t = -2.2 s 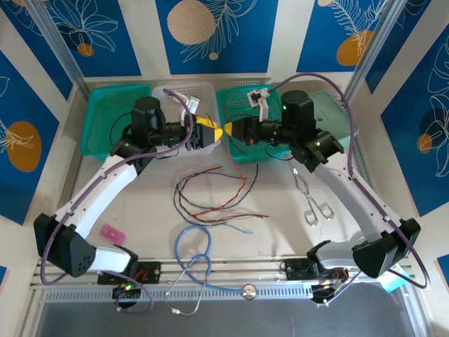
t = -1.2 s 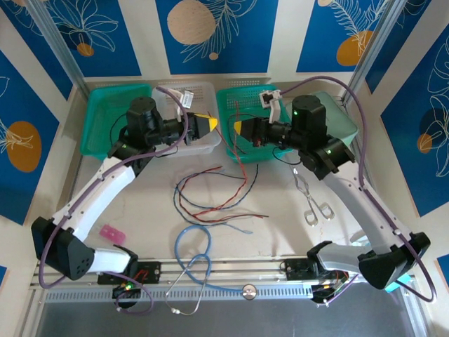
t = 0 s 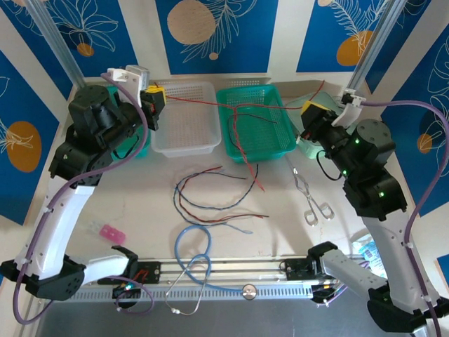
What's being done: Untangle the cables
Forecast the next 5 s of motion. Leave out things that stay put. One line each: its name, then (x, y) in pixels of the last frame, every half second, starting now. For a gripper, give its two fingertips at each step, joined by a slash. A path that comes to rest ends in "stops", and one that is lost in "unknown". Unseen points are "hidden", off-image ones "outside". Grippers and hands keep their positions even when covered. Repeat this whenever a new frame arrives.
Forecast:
red wire: (224, 111) (208, 115) (191, 119) (163, 126) (143, 154) (142, 160) (153, 161) stops
red wire: (251, 112) (272, 117) (292, 121) (312, 130) (347, 140) (353, 144) (334, 100) (298, 54) (273, 74) (257, 137) (257, 139)
robot's left gripper: (161, 89)/(161, 89) (131, 94)/(132, 94) (108, 108)/(109, 108) (86, 117)/(86, 116) (79, 132)/(79, 132) (87, 128)/(87, 128) (108, 120)/(108, 120) (116, 118)/(116, 118) (115, 120)/(115, 120) (118, 121)/(118, 121) (117, 124)/(118, 124)
robot's right gripper: (309, 103)/(309, 103) (334, 108)/(334, 108) (354, 115)/(354, 115) (377, 122)/(377, 122) (404, 134)/(404, 134) (399, 130)/(399, 130) (380, 72)/(380, 72) (327, 2)/(327, 2) (282, 50)/(282, 50) (266, 123)/(266, 123) (266, 127)/(266, 127)

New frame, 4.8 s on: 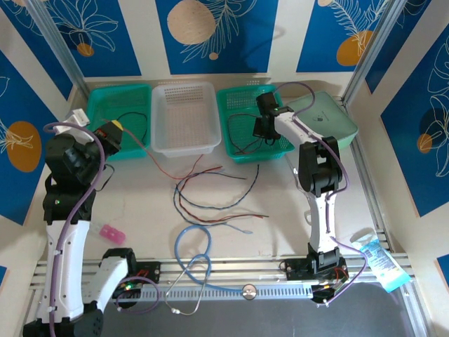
red wire: (156, 161) (155, 161) (156, 153) (161, 140) (186, 122) (234, 81) (255, 94) (257, 125) (255, 127) stops
red wire: (258, 140) (255, 137) (252, 129) (250, 121) stops
robot's left gripper: (117, 123)/(117, 123) (117, 124)/(117, 124) (120, 124)/(120, 124) (126, 109)/(126, 109) (156, 72)/(156, 71) (212, 15)/(212, 15) (247, 47)/(247, 47) (250, 115)/(251, 115) (253, 130)/(253, 130) (246, 134)/(256, 134) (238, 110)/(256, 112)
robot's right gripper: (265, 134)/(265, 134) (269, 112)/(269, 112) (262, 111)/(263, 112) (254, 124)/(266, 125) (264, 119)/(281, 123) (284, 138)/(305, 144) (294, 140)/(315, 147) (293, 151)/(314, 158) (294, 153)/(315, 160) (295, 153)/(315, 161) (294, 161)/(314, 171)

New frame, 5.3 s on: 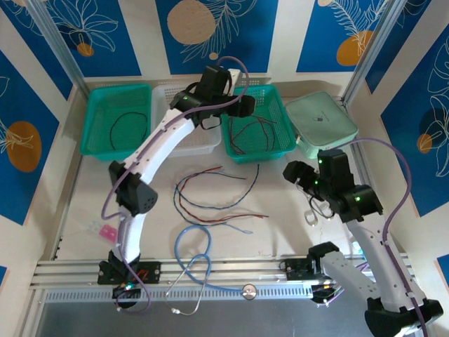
black wire: (222, 202) (222, 202) (222, 202) (222, 202) (222, 202) (225, 205) (229, 208) (233, 210) (235, 209) (230, 209) (222, 208)
blue wire: (220, 203) (220, 203) (220, 203) (220, 203) (220, 203) (224, 206) (228, 208) (231, 211) (234, 210) (229, 209) (222, 209)
robot's left gripper: (232, 102)/(251, 106) (202, 154)/(221, 161) (183, 172)/(202, 177) (178, 184)/(197, 186) (174, 190)/(192, 191) (173, 190)/(191, 190) (172, 191)/(190, 191) (180, 183)/(197, 182) (184, 179)/(200, 177) (209, 173)/(219, 171) (227, 173)/(234, 173)
robot's right gripper: (290, 171)/(309, 181) (274, 202)/(290, 213) (259, 195)/(274, 200) (244, 194)/(257, 195) (240, 194)/(248, 195) (246, 196)/(246, 196) (248, 192)/(248, 192) (252, 200)/(252, 200) (253, 200)/(253, 200) (243, 191)/(243, 191) (231, 195)/(231, 195)

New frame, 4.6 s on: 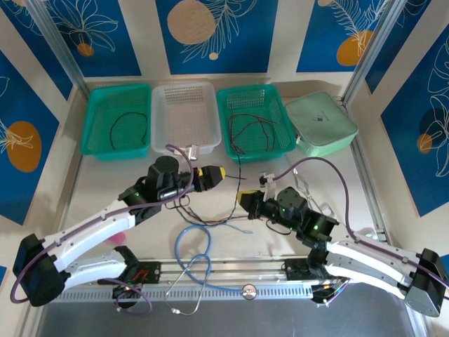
black wire: (228, 209) (221, 208) (217, 208) (217, 209) (217, 210) (220, 211) (221, 211) (221, 211) (221, 211) (222, 211) (224, 210)
blue wire: (227, 209) (220, 209) (216, 209) (216, 210) (217, 210) (219, 212) (220, 212) (220, 212) (220, 212) (222, 212) (224, 211)
robot's left gripper: (214, 173)/(224, 172) (230, 173)/(234, 173) (231, 179)/(231, 179) (231, 185)/(231, 185) (233, 186)/(233, 186) (235, 190)/(235, 190) (236, 188)/(237, 189) (237, 189)/(237, 189) (238, 189)/(238, 189) (236, 186)/(241, 189) (232, 178)/(234, 180)
robot's right gripper: (239, 193)/(239, 193) (230, 196)/(230, 196) (236, 187)/(246, 181) (240, 175)/(244, 171) (231, 169)/(233, 165) (230, 169)/(232, 166) (233, 171)/(236, 167) (235, 173)/(236, 171) (234, 172)/(234, 172) (236, 173)/(236, 173) (238, 172)/(238, 172)

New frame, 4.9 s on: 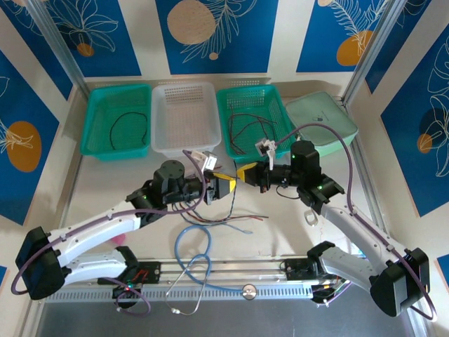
black wire: (224, 210) (224, 210) (225, 210) (226, 210) (227, 210) (227, 209) (230, 203) (238, 188) (250, 170) (247, 148) (247, 140)
blue wire: (224, 211) (224, 211) (224, 211) (225, 211) (226, 211) (226, 210) (230, 204) (240, 191) (253, 174) (255, 149) (268, 142)
robot's left gripper: (233, 181)/(235, 183) (233, 171)/(236, 174) (234, 169)/(237, 171) (229, 160)/(234, 162) (230, 160)/(234, 162) (231, 163)/(232, 163) (216, 162)/(216, 162) (208, 161)/(208, 161) (228, 142)/(228, 142) (218, 145)/(218, 145) (205, 152)/(205, 152)
robot's right gripper: (238, 172)/(238, 171) (238, 173)/(238, 173) (238, 172)/(238, 172) (238, 174)/(238, 174) (237, 176)/(237, 176) (235, 178)/(235, 178) (236, 176)/(237, 176) (248, 166)/(248, 166) (245, 144)/(245, 144) (263, 125)/(264, 125) (282, 116)/(282, 116)

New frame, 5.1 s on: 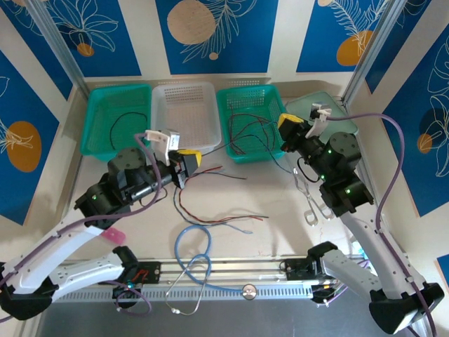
black wire: (247, 140) (216, 140) (196, 148) (177, 157) (146, 172) (113, 143) (109, 87) (101, 87) (121, 124) (126, 133) (126, 132)
blue wire: (271, 141) (276, 133) (299, 128) (318, 139) (329, 145) (336, 146) (320, 132) (317, 133) (313, 134) (312, 135) (301, 136)
robot's left gripper: (200, 153)/(200, 153) (159, 149)/(159, 149) (138, 152)/(138, 152) (114, 148)/(114, 147) (102, 131)/(102, 131) (93, 86)/(93, 86) (76, 22)/(76, 22) (87, 39)/(87, 38) (123, 119)/(123, 118) (127, 138)/(131, 133) (123, 103)/(141, 97)
robot's right gripper: (284, 115)/(284, 115) (306, 114)/(306, 114) (340, 118)/(340, 118) (361, 124)/(361, 124) (363, 122)/(363, 122) (355, 106)/(355, 106) (348, 105)/(348, 105) (344, 104)/(344, 104) (336, 105)/(337, 105) (335, 106)/(335, 106) (320, 107)/(320, 107)

